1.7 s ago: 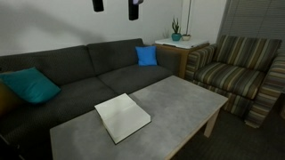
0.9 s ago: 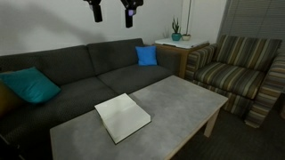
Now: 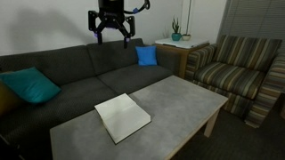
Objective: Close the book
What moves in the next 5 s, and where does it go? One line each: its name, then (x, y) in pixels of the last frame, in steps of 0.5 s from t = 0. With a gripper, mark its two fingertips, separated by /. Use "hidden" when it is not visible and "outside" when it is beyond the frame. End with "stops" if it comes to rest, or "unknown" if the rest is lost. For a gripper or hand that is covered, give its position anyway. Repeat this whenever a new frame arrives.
gripper: (126, 47)/(103, 45) (127, 46)/(105, 44) (127, 52)/(109, 51) (127, 52)/(110, 51) (127, 51)/(110, 51) (123, 55)/(108, 54) (117, 63)/(103, 61) (119, 66)/(106, 65) (116, 73)/(103, 72) (113, 77)/(101, 76) (113, 86)/(101, 84)

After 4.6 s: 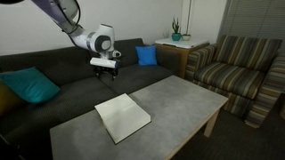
gripper: (113, 80)/(101, 78) (113, 86)/(101, 84) (110, 88)/(98, 86) (108, 90)/(96, 88) (104, 91)/(93, 86) (100, 96)/(89, 90) (98, 101)/(86, 96) (96, 104)/(84, 99) (95, 104)/(83, 100) (98, 107)/(86, 104) (98, 107)/(85, 103)

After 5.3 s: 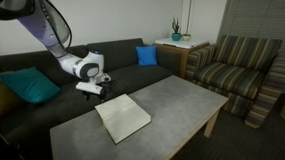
black and yellow hardcover book: (122, 117) (122, 117) (122, 117) (122, 117) (122, 117) (122, 117) (123, 117) (123, 118) (125, 118) (129, 119) (132, 120)
gripper: (101, 103)/(89, 100) (107, 95)/(98, 91) (103, 97)/(96, 90) (98, 99)/(93, 90) (96, 104)/(92, 94) (96, 104)/(94, 99) (98, 106)/(98, 105) (99, 107)/(99, 107) (100, 106)/(100, 106) (106, 105)/(106, 105) (109, 105)/(109, 105)

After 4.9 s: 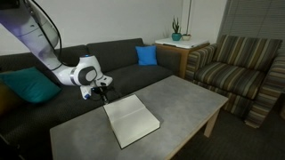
black and yellow hardcover book: (131, 120) (132, 120) (133, 120) (132, 119) (132, 119) (134, 122) (137, 129) stops
gripper: (108, 105)/(108, 105) (111, 103)/(111, 103) (113, 99)/(113, 99) (114, 98)/(114, 98) (113, 99)/(113, 99) (113, 110)/(113, 110) (111, 124)/(111, 124) (115, 102)/(115, 102) (107, 82)/(105, 81) (95, 66)/(86, 65) (91, 60)/(74, 61)

